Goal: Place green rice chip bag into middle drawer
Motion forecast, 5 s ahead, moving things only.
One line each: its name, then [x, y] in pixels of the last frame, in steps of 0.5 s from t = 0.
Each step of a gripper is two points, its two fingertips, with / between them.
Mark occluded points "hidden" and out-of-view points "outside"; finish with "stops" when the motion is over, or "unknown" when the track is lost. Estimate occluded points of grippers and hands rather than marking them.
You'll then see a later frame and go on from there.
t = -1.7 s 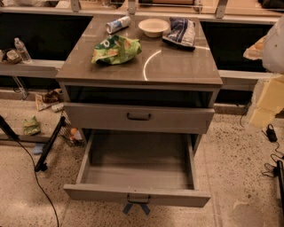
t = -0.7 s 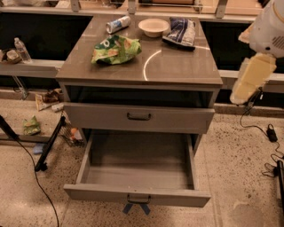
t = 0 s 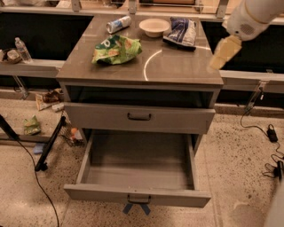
robot gripper with yellow fingers: [211, 71]/[210, 63] [202, 58]/[202, 50] [188, 52]/[189, 44] [168, 49]/[170, 42] [138, 50]/[141, 43] [130, 52]/[133, 45] [121, 54]/[124, 47] [114, 55]/[116, 48] [109, 54]/[112, 48] [108, 53]/[110, 48] [111, 51]/[112, 49]

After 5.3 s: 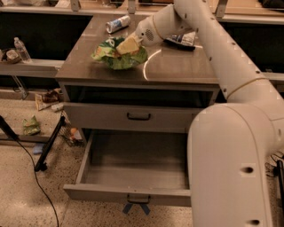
green rice chip bag: [120, 54] [125, 64] [126, 70] [125, 78] [126, 93] [128, 112] [132, 138] [134, 153] [133, 161] [132, 160] [132, 158]
robot gripper with yellow fingers: [117, 51]/[118, 49] [121, 61]/[122, 58] [121, 67]/[122, 64] [120, 75]/[121, 72] [122, 89]/[123, 86] [126, 108]/[126, 104] [131, 134]/[131, 130] [133, 149]/[134, 145] [132, 158]/[133, 154] [131, 157]/[132, 153] [130, 155]/[131, 151]

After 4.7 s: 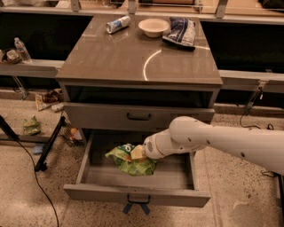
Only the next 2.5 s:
green rice chip bag: [132, 160] [132, 157] [136, 173] stops
robot gripper with yellow fingers: [131, 157]/[132, 153] [130, 154]/[131, 150] [124, 149]/[126, 144] [123, 141]/[127, 137] [139, 119]/[142, 114] [155, 99]/[157, 94]

